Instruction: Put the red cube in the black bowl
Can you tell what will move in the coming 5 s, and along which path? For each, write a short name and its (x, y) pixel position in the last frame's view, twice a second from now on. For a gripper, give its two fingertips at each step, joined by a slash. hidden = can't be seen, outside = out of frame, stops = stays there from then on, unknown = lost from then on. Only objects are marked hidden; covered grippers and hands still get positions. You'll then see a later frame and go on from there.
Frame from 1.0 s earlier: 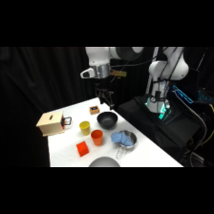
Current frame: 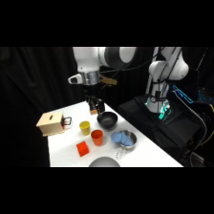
gripper: (92, 109)/(100, 116) (83, 119)/(91, 128) (77, 128)/(83, 138) (77, 134)/(83, 145) (79, 136)/(85, 147) (80, 138)/(84, 149) (78, 140)/(82, 151) (79, 141)/(84, 153) (81, 143)/(85, 154) (81, 146)/(85, 155) (81, 148)/(83, 154)

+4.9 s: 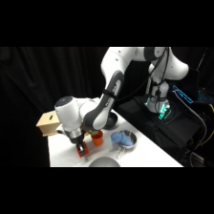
red cube: (82, 149) (83, 142) (85, 132) (90, 121) (96, 113) (100, 110) (104, 109) (106, 111) (107, 115) (107, 119) (106, 121)
gripper: (81, 148)/(83, 154) (81, 143)/(83, 150) (83, 131)/(86, 137) (88, 121)/(91, 126) (95, 113)/(98, 117) (99, 109)/(101, 112) (104, 109)/(105, 112) (105, 111)/(107, 114) (106, 114)/(107, 117) (105, 112)/(107, 119) (104, 109)/(106, 116)

